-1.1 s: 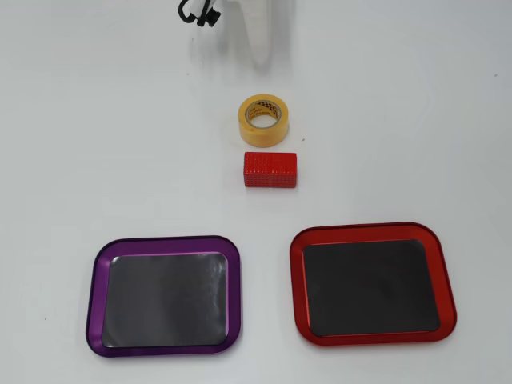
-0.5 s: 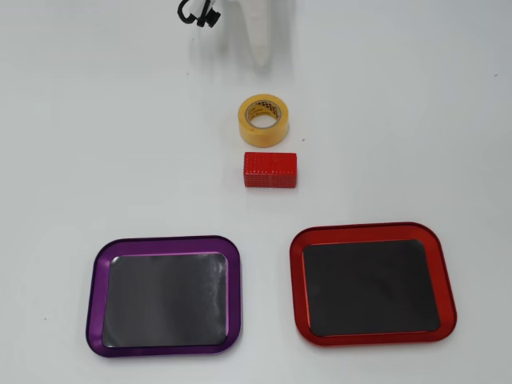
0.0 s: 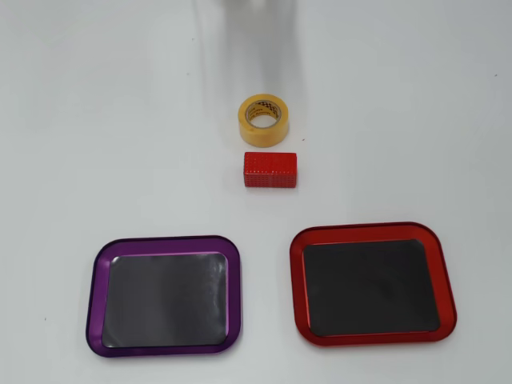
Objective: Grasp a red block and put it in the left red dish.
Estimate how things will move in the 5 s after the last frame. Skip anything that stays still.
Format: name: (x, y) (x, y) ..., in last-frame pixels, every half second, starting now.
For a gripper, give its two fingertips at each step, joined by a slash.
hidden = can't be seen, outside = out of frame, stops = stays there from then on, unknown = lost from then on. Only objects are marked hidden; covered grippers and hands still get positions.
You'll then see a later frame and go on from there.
red block: (270, 170) (270, 170) (270, 170) (270, 170) (270, 170) (270, 167) (289, 158) (387, 167) (444, 207) (410, 270) (406, 289)
yellow tape roll: (263, 120) (263, 120) (263, 120) (263, 120) hidden hidden hidden hidden (259, 105) stops
white robot gripper: outside (288, 116)/(284, 93) (299, 181)/(291, 145) (296, 201)/(287, 152) (282, 205)/(277, 154) (270, 202)/(268, 155) (291, 179)/(288, 154) (400, 186)/(383, 161) (463, 225)/(436, 199) (428, 283)/(399, 254) (451, 259)/(403, 228)

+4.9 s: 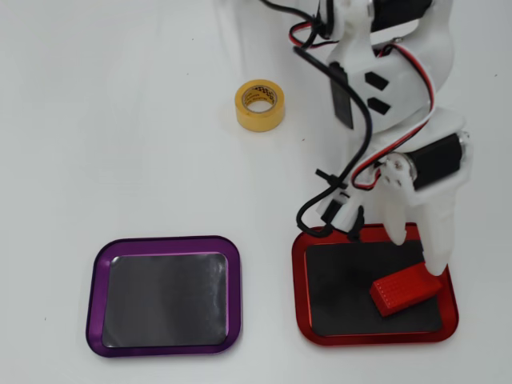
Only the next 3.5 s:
white robot gripper: (436, 274)/(398, 244) (485, 191)/(407, 155) (418, 73)/(350, 46) (330, 17)/(298, 2) (288, 55)/(274, 29) (257, 71)/(258, 59) (256, 66)/(257, 60) (257, 65)/(257, 59)

